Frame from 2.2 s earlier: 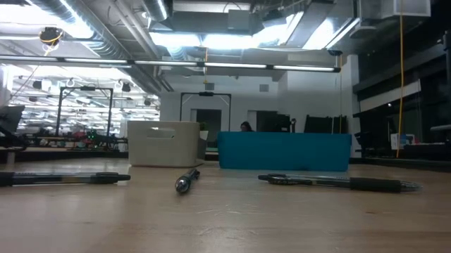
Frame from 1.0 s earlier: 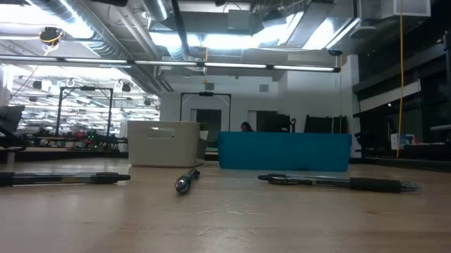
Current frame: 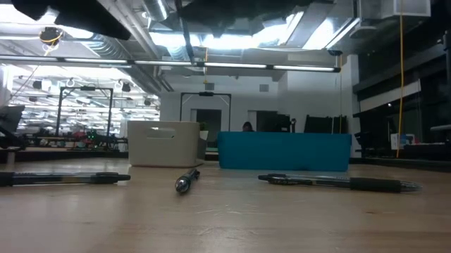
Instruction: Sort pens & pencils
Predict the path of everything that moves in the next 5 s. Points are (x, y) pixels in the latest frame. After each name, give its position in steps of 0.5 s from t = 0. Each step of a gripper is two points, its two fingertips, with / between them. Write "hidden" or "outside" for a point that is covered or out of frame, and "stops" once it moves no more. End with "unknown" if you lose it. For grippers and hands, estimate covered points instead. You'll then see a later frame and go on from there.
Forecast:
dark pen: (185, 32) (193, 26) (200, 21) (207, 15) (206, 15) (205, 14) (204, 12) (206, 10) (209, 9) stops
robot's left gripper: (130, 37)/(130, 37) (137, 29)/(137, 29) outside (131, 11)/(133, 8) (133, 13)/(137, 8) outside outside outside outside outside outside
robot's right gripper: (177, 11)/(177, 12) outside outside outside outside outside outside outside outside outside outside

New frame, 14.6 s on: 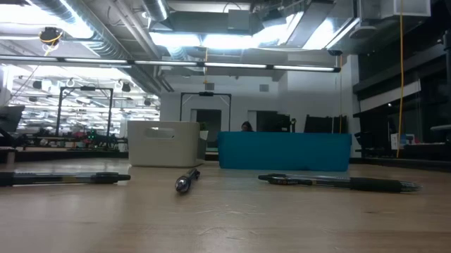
dark pen: hidden hidden hidden hidden hidden hidden hidden hidden (195, 25) (189, 40) (184, 56)
robot's right gripper: outside outside outside outside outside outside outside outside (188, 16)/(187, 18) (188, 20)/(187, 22) (187, 37)/(186, 38)

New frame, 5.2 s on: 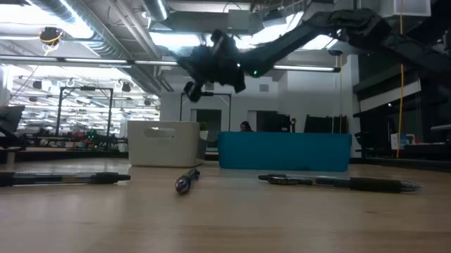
dark pen: (182, 62) (168, 82) (173, 103) (176, 112) (179, 121) (182, 129) (180, 128) (176, 126) (173, 127) hidden hidden
robot's right gripper: (180, 56)/(179, 58) (156, 72)/(156, 73) (158, 91)/(157, 93) (168, 107)/(168, 108) (166, 103)/(166, 104) (173, 126)/(173, 126) (171, 124)/(171, 125) (167, 121)/(167, 122) (165, 123)/(164, 124) (166, 136)/(166, 137) (165, 135)/(165, 136)

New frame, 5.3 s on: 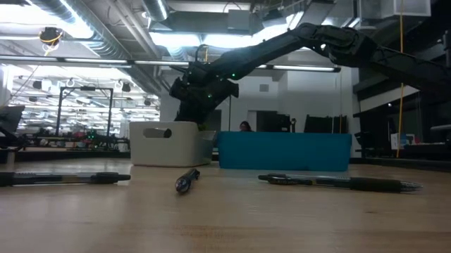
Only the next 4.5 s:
robot's left gripper: outside outside outside outside (224, 15)/(224, 15) (206, 55)/(206, 55) (202, 113)/(203, 113) (186, 141)/(186, 141) (189, 140)/(198, 139) (188, 158)/(200, 158)
robot's right gripper: (165, 135)/(164, 137) (162, 126)/(161, 128) (193, 100)/(193, 101) (230, 15)/(229, 21) outside outside outside outside stops

